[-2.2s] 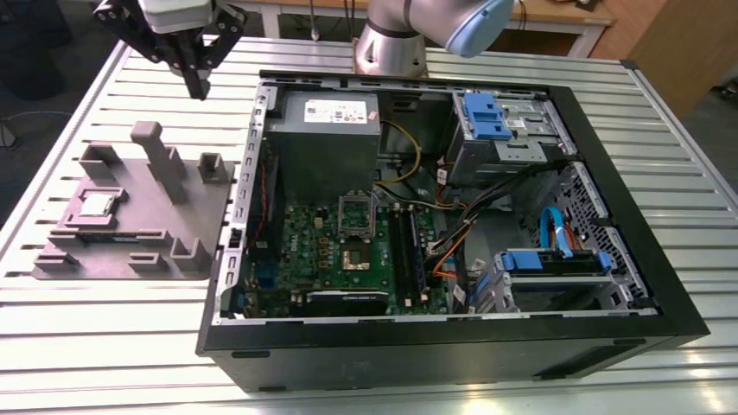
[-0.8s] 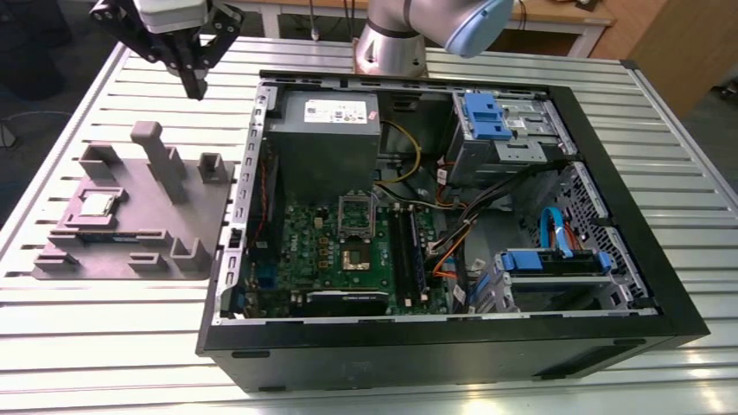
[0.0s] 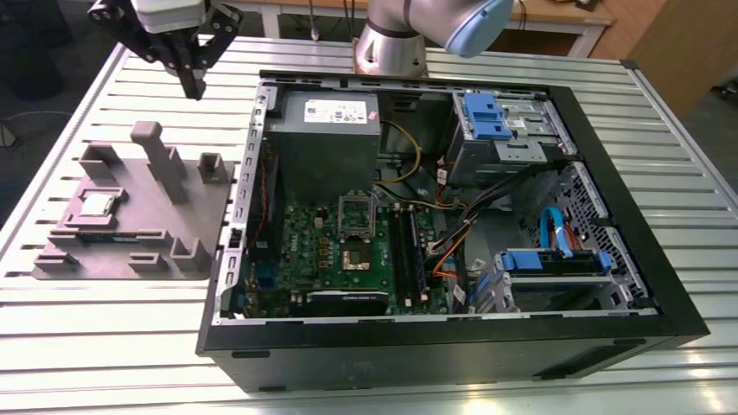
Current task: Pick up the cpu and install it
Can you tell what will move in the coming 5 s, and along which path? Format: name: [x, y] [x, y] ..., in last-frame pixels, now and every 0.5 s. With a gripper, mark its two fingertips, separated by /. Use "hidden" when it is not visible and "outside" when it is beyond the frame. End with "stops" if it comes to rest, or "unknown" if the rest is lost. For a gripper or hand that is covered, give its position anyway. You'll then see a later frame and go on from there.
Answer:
gripper: [200, 103]/[200, 103] [199, 103]/[198, 103] [197, 103]/[197, 103] [196, 103]/[196, 103] [194, 103]/[194, 103] [192, 103]/[192, 103] [190, 103]/[190, 103] [189, 103]/[188, 103] stops

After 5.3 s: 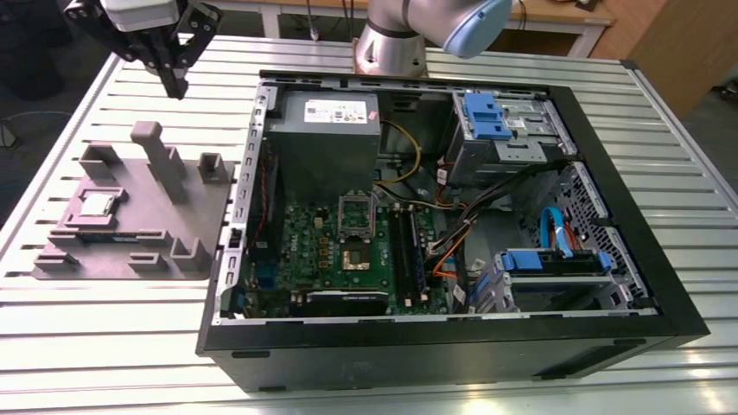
gripper: [182, 103]/[182, 103] [181, 103]/[180, 103] [179, 103]/[179, 103] [178, 103]/[177, 103] [176, 103]/[176, 103] [175, 103]/[175, 103] [174, 103]/[173, 103] [172, 103]/[172, 103] [171, 103]/[171, 103] [165, 103]/[165, 103] [165, 103]/[164, 103]

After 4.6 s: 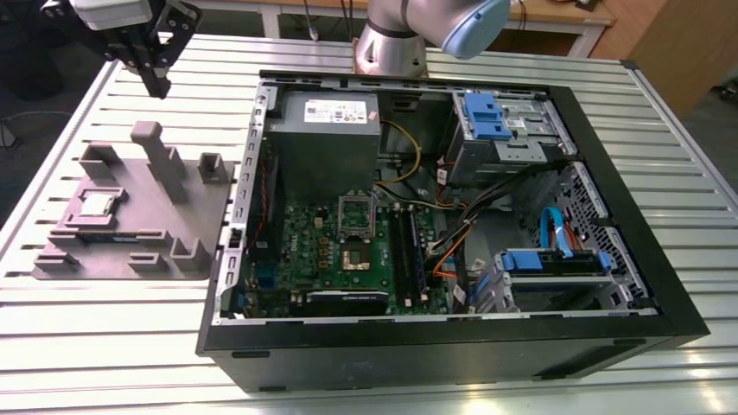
gripper: [165, 103]/[165, 103] [165, 103]/[164, 103] [162, 103]/[162, 103] [156, 103]/[156, 103] [152, 103]/[152, 103] stops

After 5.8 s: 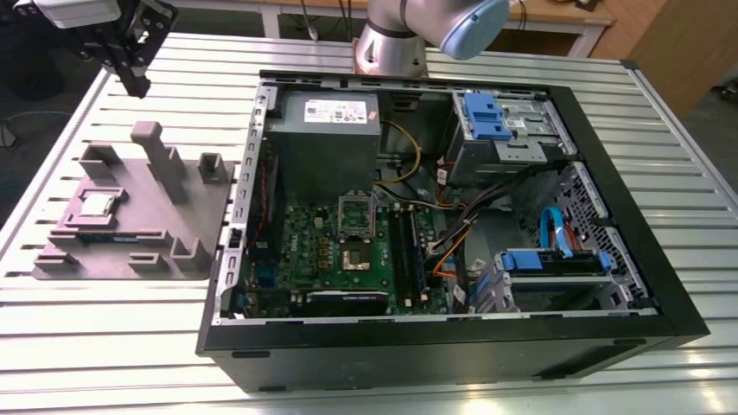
gripper: [145, 103]/[144, 103] [143, 103]/[143, 103] [142, 103]/[142, 103] [140, 103]/[140, 103] [138, 103]/[137, 103] [136, 103]/[136, 102] [135, 103]/[135, 102] [134, 102]/[134, 102] stops

